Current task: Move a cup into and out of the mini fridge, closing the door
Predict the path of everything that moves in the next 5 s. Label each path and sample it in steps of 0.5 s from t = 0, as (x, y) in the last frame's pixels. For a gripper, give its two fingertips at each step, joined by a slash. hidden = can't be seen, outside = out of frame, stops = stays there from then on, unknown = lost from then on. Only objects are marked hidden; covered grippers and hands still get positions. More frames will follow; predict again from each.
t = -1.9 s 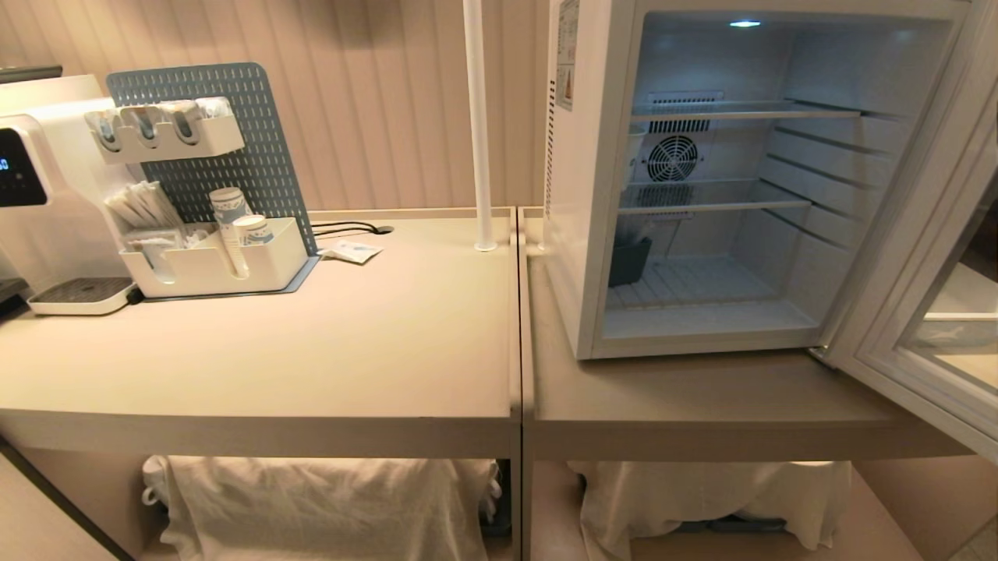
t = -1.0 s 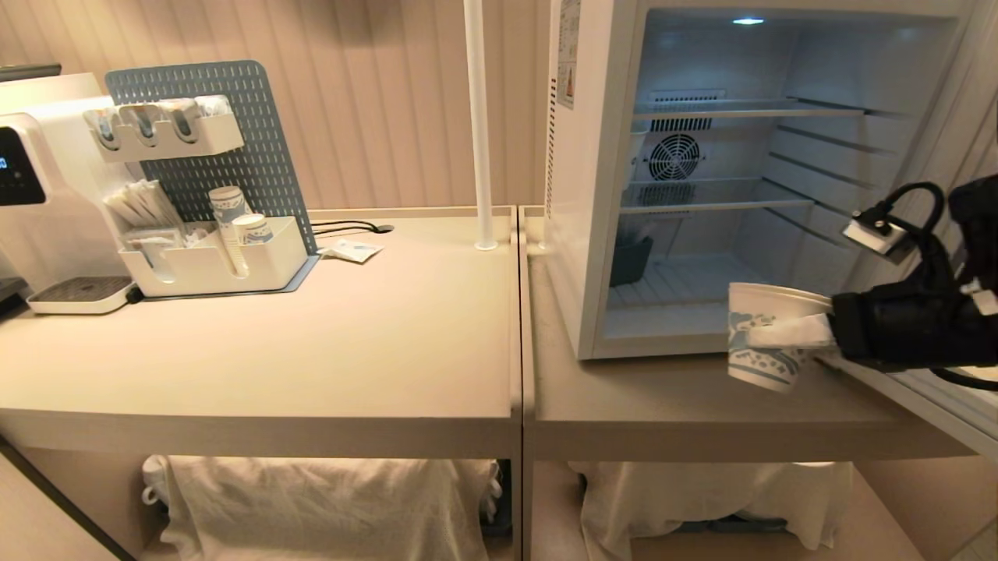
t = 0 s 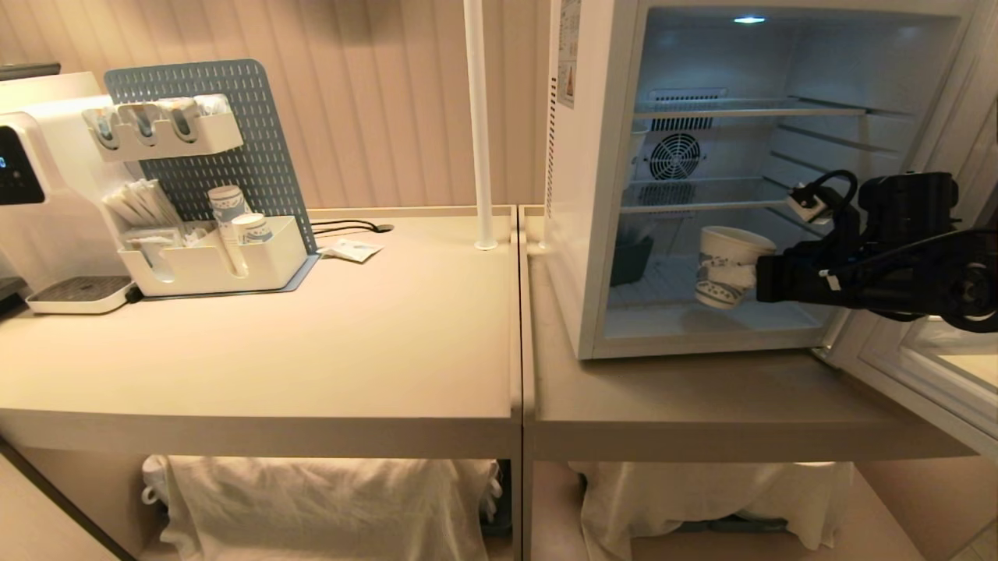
white paper cup with blue pattern: (730, 266) (722, 265) (713, 267) (708, 271) stops
robot's right gripper: (710, 281)/(733, 279) (704, 279)/(728, 274) (695, 281)/(719, 276) (691, 285)/(714, 279) (686, 284)/(714, 278) (681, 284)/(722, 275) (687, 293)/(734, 284) (738, 321)/(769, 315) (855, 378)/(857, 377) outside outside

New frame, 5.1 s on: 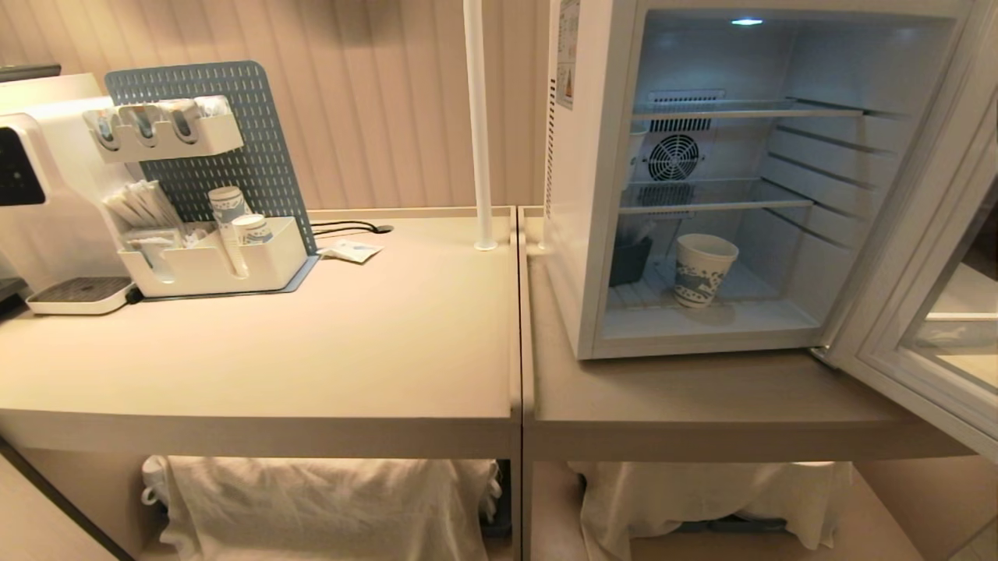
white paper cup with blue pattern: (705, 270) (704, 268) (683, 251) (661, 228) (647, 214) (632, 212) (585, 212) (539, 214) (502, 215) stops
white mini fridge door with glass window: (957, 243) (957, 241) (942, 215) (921, 196) (904, 185) (888, 181) (849, 177) (802, 174) (763, 171) (755, 171) (755, 171)

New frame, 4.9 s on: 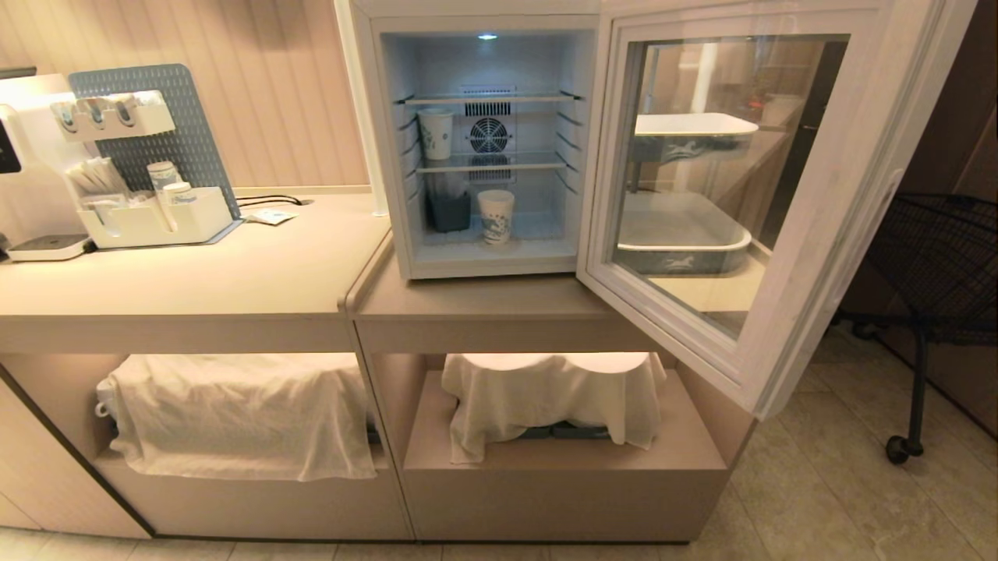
white mini fridge door with glass window: (755, 171) (755, 171) (756, 170) (735, 173) (714, 176) (663, 172) (552, 157) (491, 145) stops
robot's right gripper: outside (970, 277)/(974, 278) (930, 197)/(933, 197) (830, 201)/(832, 202) (772, 170)/(773, 171) (663, 145)/(665, 147) (623, 143)/(624, 145) (692, 152)/(693, 154) (711, 177)/(712, 178) (848, 263)/(851, 262) outside

